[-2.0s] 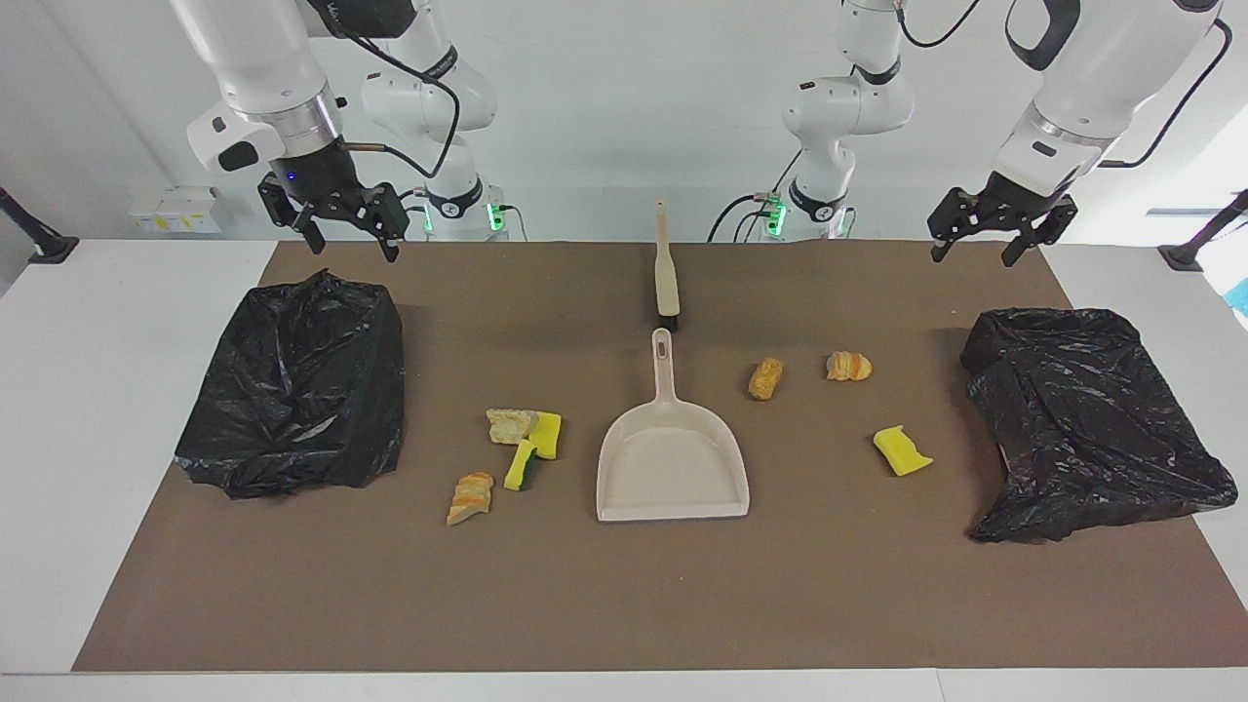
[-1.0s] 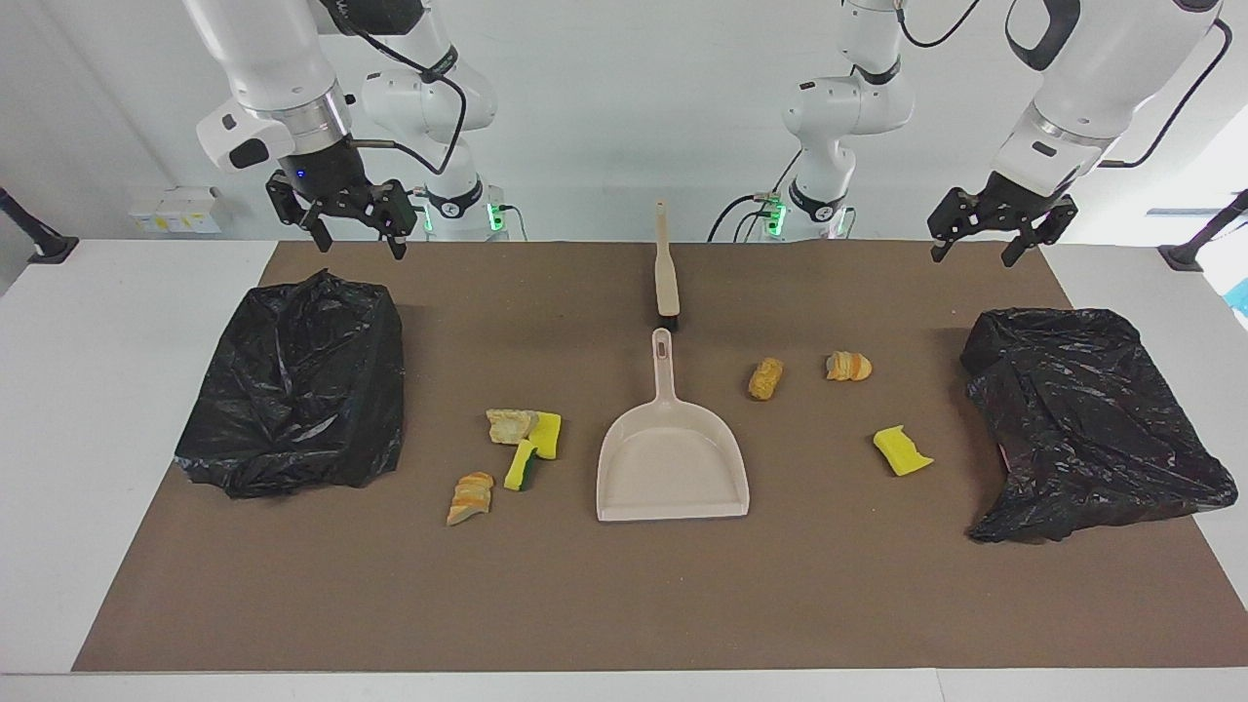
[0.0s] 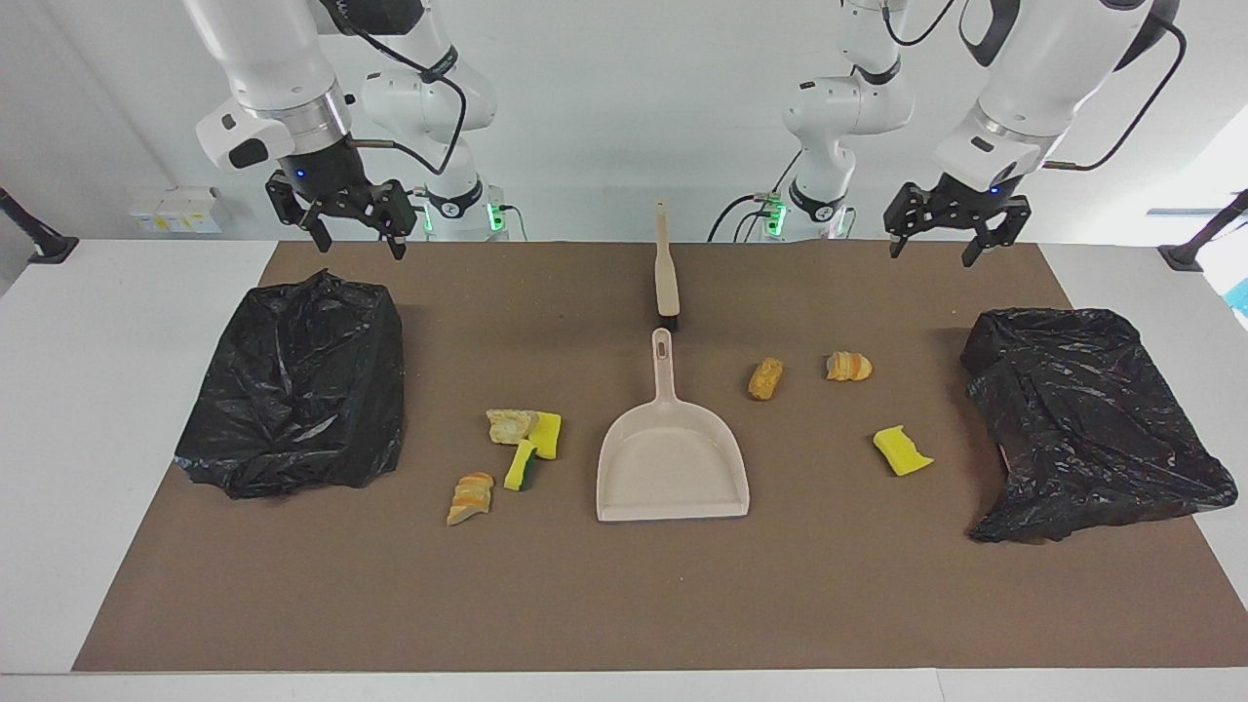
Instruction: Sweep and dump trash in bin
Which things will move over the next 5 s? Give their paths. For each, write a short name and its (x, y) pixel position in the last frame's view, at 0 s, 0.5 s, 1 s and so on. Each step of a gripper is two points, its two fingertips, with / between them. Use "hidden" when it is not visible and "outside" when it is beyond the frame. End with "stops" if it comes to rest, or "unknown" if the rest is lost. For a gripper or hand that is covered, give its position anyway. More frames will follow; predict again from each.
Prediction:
beige hand brush: (665, 271) (665, 271) (665, 271) (665, 271) (665, 271) hidden hidden hidden hidden (704, 293) (718, 296)
robot's left gripper: (897, 253)/(964, 261) (797, 223)/(861, 231) (723, 190)/(780, 197) (699, 203)/(751, 210) (665, 224)/(712, 231) (643, 236)/(686, 242) (643, 239)/(682, 243) (645, 237)/(679, 240) (659, 237)/(671, 238) (676, 247)/(688, 247) (708, 256)/(720, 256)
robot's right gripper: (329, 247)/(398, 254) (328, 249)/(397, 256) (349, 278)/(418, 282) (466, 345)/(531, 344) (573, 371)/(634, 368) (626, 387)/(682, 381) (636, 384)/(690, 378) (642, 368)/(688, 362) (647, 365)/(676, 359) (652, 365)/(670, 361) (649, 368)/(667, 364)

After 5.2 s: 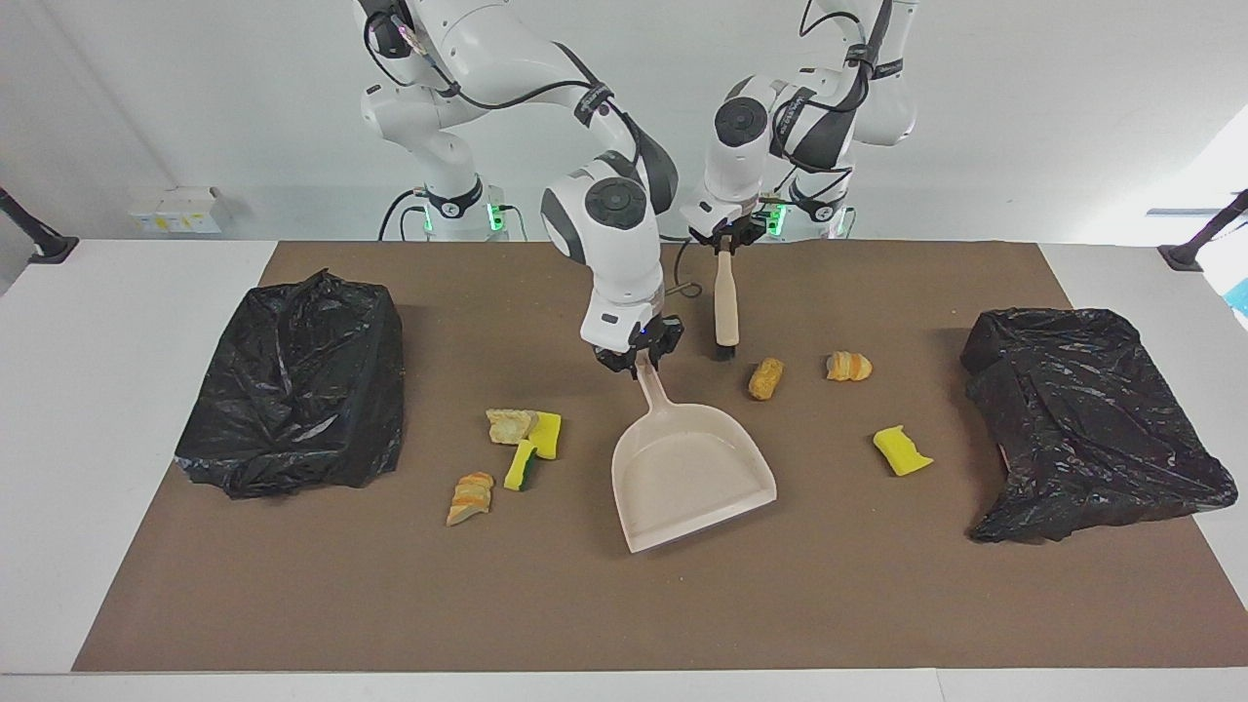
beige dustpan: (686, 458) (679, 450) (668, 425) (651, 407) stops
beige hand brush: (725, 298) (786, 313) (871, 331) (891, 337) (831, 347) (752, 362) (756, 369) (874, 393) (927, 407) (886, 410) (775, 389)
brown bread nugget: (766, 378) (766, 378) (766, 378) (766, 378) (754, 381) (711, 389) (679, 398) stops
small croissant: (848, 365) (848, 365) (848, 365) (841, 365) (799, 368) (718, 370) (681, 367) stops
large yellow sponge piece: (901, 450) (901, 450) (901, 450) (901, 450) (901, 450) (901, 450) (901, 450) (901, 450) (901, 450) (854, 439) (749, 411)
robot's left gripper: (716, 253)/(729, 253) (769, 264)/(783, 264) (850, 286)/(863, 283) (861, 298)/(873, 294) (809, 304)/(822, 301) (720, 318)/(732, 317) (719, 321)/(732, 320) (830, 343)/(843, 339) (926, 358)/(939, 355) (874, 361)/(888, 361) (759, 341)/(773, 341)
robot's right gripper: (634, 376)/(652, 369) (598, 391)/(611, 378) (572, 398)/(578, 382) (555, 403)/(556, 386) stops

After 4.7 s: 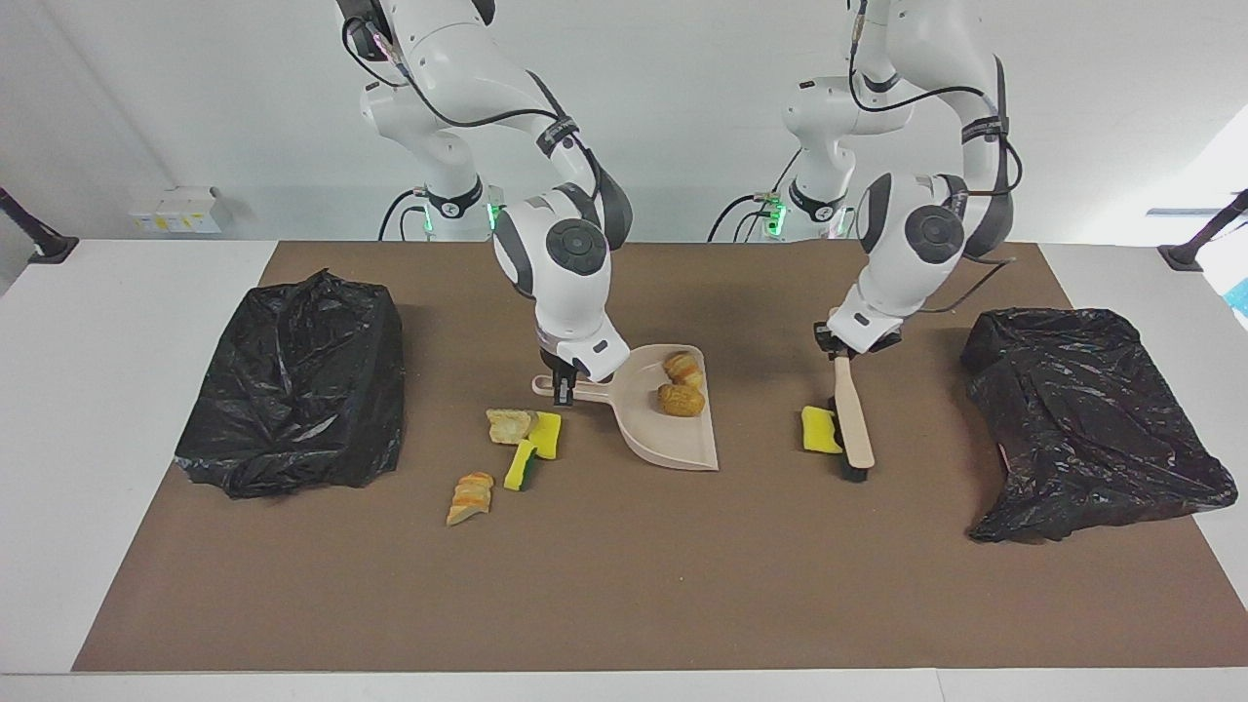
beige dustpan: (651, 404) (653, 406) (656, 408) (657, 410) (651, 417) (625, 424) (558, 413) (413, 374) (329, 346) (259, 324) (241, 326)
beige hand brush: (850, 408) (738, 380) (754, 383) (772, 387) (779, 388) (752, 369) (704, 324) (684, 308) stops
brown bread nugget: (679, 400) (673, 400) (655, 402) (643, 404) (638, 411) (614, 416) (542, 400) (399, 361) (315, 333) (244, 312) (241, 319)
small croissant: (683, 369) (684, 371) (672, 378) (665, 383) (661, 390) (641, 397) (575, 380) (442, 343) (359, 317) (288, 298) (279, 307)
large yellow sponge piece: (821, 431) (713, 402) (705, 409) (699, 415) (693, 424) (671, 433) (599, 419) (444, 380) (356, 354) (283, 334) (276, 345)
robot's left gripper: (832, 357)/(846, 357) (717, 328)/(730, 328) (696, 318)/(709, 319) (757, 344)/(770, 342) (752, 342)/(765, 340) (733, 328)/(746, 326) (683, 284)/(696, 282) (664, 273)/(679, 270) (688, 305)/(730, 292) (761, 331)/(808, 320) (851, 316)/(906, 313)
robot's right gripper: (562, 403)/(563, 386) (563, 403)/(564, 387) (563, 404)/(565, 388) (565, 407)/(567, 391) (563, 411)/(565, 394) (537, 417)/(540, 400) (442, 391)/(450, 373) (298, 347)/(310, 329) (198, 308)/(211, 290) (134, 292)/(147, 275) (114, 281)/(127, 264)

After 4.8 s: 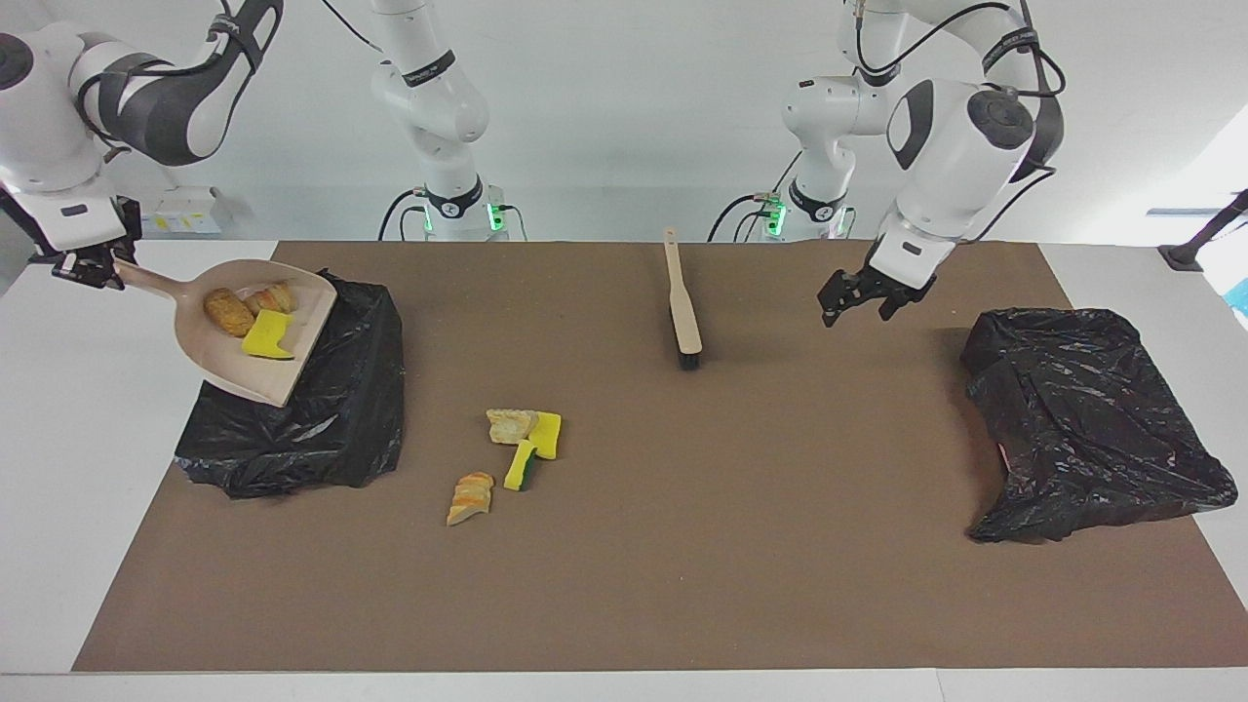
beige dustpan: (240, 326) (244, 327) (244, 324) (222, 306) (259, 342) (374, 405) (493, 469) (571, 521) (666, 519) (719, 491) (723, 486)
brown bread nugget: (228, 312) (271, 335) (314, 353) (342, 341) stops
small croissant: (269, 302) (300, 316) (324, 328) (319, 330) hidden hidden (320, 331) stops
large yellow sponge piece: (267, 335) (297, 366) (322, 392) stops
robot's left gripper: (828, 323)/(881, 317) (877, 298)/(936, 301) (902, 263)/(965, 267) (905, 263)/(969, 267) (905, 262)/(969, 266) (934, 253)/(999, 257) (936, 253)/(1001, 257) (936, 253)/(1001, 257) (936, 253)/(1001, 257) (942, 252)/(1009, 257) (946, 251)/(1014, 256)
robot's right gripper: (116, 285)/(129, 268) (128, 280)/(142, 263) (138, 264)/(150, 246) (110, 229)/(123, 211) (135, 260)/(148, 242) (245, 322)/(265, 309) (426, 366)/(447, 357) (544, 405)/(566, 401) (645, 413)/(666, 411) (696, 396)/(716, 394) (698, 392)/(717, 390)

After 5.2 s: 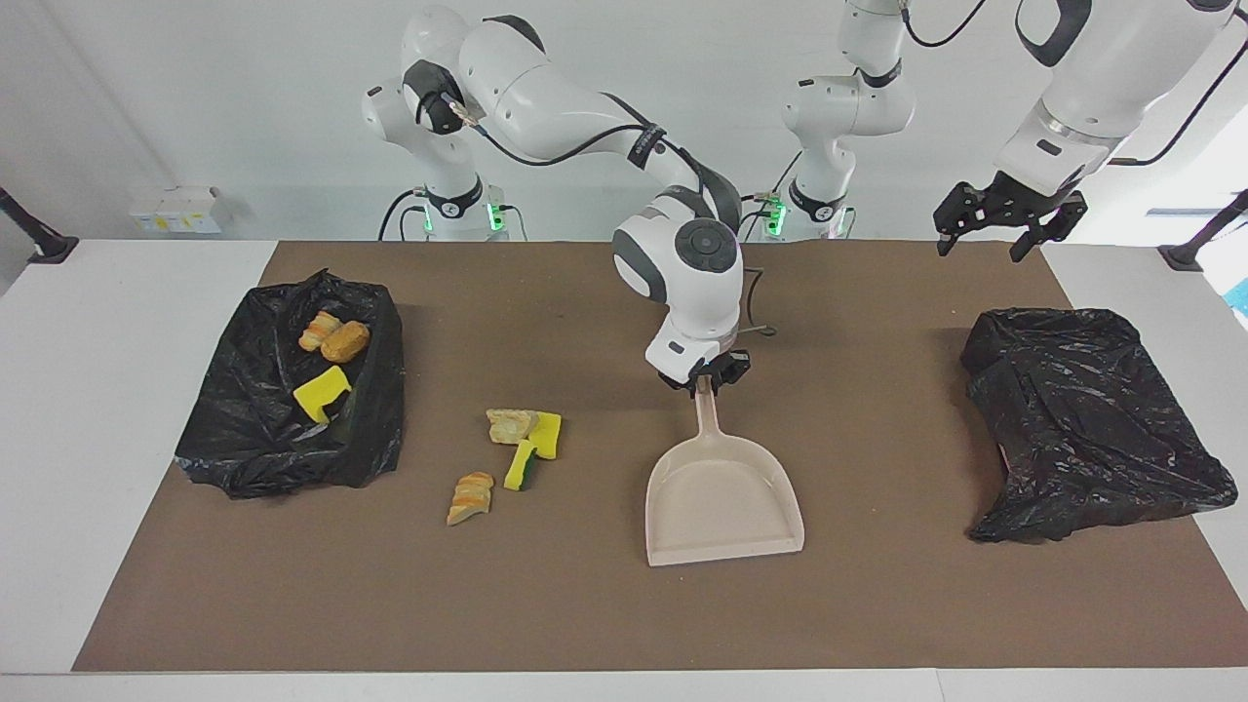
beige hand brush: hidden hidden hidden (683, 306) (683, 306) (683, 306) (683, 306) (683, 306) (683, 306) (664, 311) (575, 330)
robot's left gripper: (946, 251)/(1014, 256) (946, 251)/(1014, 256) (946, 251)/(1014, 255) (915, 254)/(984, 260) (847, 320)/(914, 325) (754, 387)/(815, 389) (682, 408)/(737, 407) (681, 409)/(720, 406) (688, 404)/(706, 403) (718, 404)/(737, 405) (756, 388)/(775, 395)
robot's right gripper: (693, 395)/(713, 393) (664, 403)/(709, 400) (650, 381)/(707, 377) (649, 310)/(701, 305) (654, 265)/(701, 260) (645, 257)/(690, 253) (655, 250)/(691, 246) (659, 252)/(686, 249) (665, 256)/(680, 254) (664, 261)/(677, 260) (573, 269)/(587, 270)

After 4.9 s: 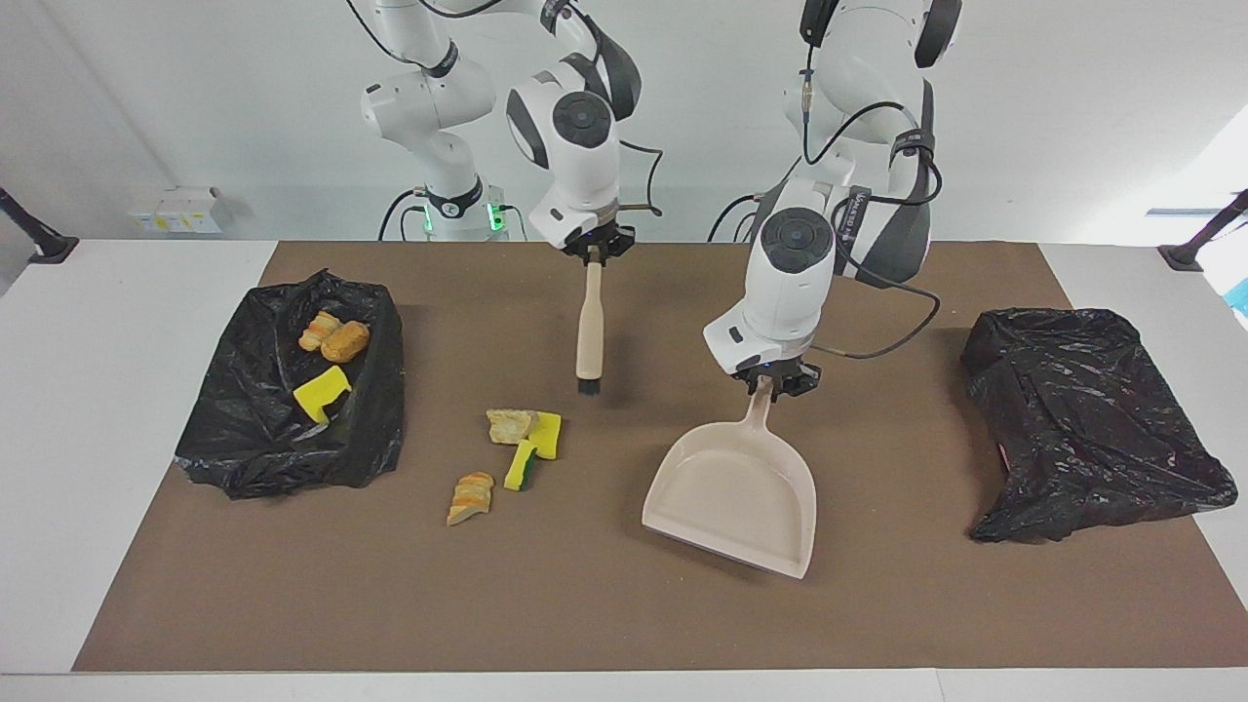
beige dustpan: (735, 486) (708, 439) (680, 416) (652, 394) (643, 396) (644, 398) (653, 397) (658, 397) (657, 398) (652, 402) (645, 409)
beige hand brush: (591, 324) (499, 364) (525, 379) (550, 395) (592, 384) (586, 382) (498, 413) (427, 456) (478, 461) (569, 430) (609, 392)
small yellow sponge piece: (544, 433) (546, 434) (574, 443) (602, 452) (636, 426) (654, 414) (665, 414) (673, 414) (672, 415) (664, 402) (654, 385)
yellow-green sponge piece: (521, 464) (521, 465) (532, 470) (543, 475) (548, 480) (541, 485) (532, 487) (532, 487) (560, 484) (616, 460) (649, 435)
pale bread chunk: (511, 425) (513, 425) (546, 428) (579, 431) (578, 449) (568, 466) (560, 474) (560, 474) (580, 465) (630, 440) (668, 421)
striped orange bread piece: (470, 497) (470, 497) (470, 497) (470, 497) (470, 497) (470, 497) (470, 497) (470, 497) (518, 481) (596, 441) (631, 413)
robot's left gripper: (753, 393)/(773, 398) (765, 364)/(780, 376) (742, 349)/(753, 362) (719, 340)/(728, 353) (712, 344)/(720, 357) (712, 354)/(720, 367) (727, 342)/(736, 355) (727, 342)/(737, 355) (725, 341)/(734, 354) (725, 348)/(735, 361) (713, 363)/(722, 375)
robot's right gripper: (591, 262)/(605, 262) (500, 304)/(515, 306) (481, 320)/(495, 322) (543, 326)/(557, 327) (593, 315)/(607, 313) (580, 301)/(595, 299) (466, 347)/(481, 343) (378, 390)/(394, 385) (440, 401)/(455, 395) (541, 368)/(554, 362) (572, 325)/(585, 320)

